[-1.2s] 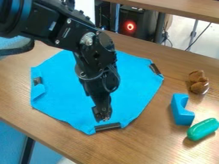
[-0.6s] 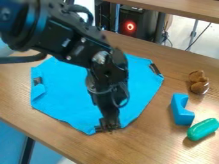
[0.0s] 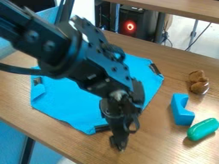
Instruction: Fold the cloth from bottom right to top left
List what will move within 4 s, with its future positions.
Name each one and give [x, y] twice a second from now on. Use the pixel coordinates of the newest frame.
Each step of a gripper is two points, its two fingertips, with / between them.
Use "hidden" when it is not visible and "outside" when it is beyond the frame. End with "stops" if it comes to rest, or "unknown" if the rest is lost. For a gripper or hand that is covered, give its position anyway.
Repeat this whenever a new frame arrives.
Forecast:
blue cloth: [94, 87] [94, 87] [93, 87] [93, 86] [92, 81] [91, 77] [91, 73] [94, 67] [94, 62]
black robot gripper: [113, 146]/[121, 151] [116, 139]/[126, 148] [113, 132]/[124, 144] [110, 119]/[121, 131] [105, 92]/[115, 101] [100, 71]/[108, 76] [99, 58]/[106, 61] [100, 47]/[107, 48] [100, 42]/[107, 41]

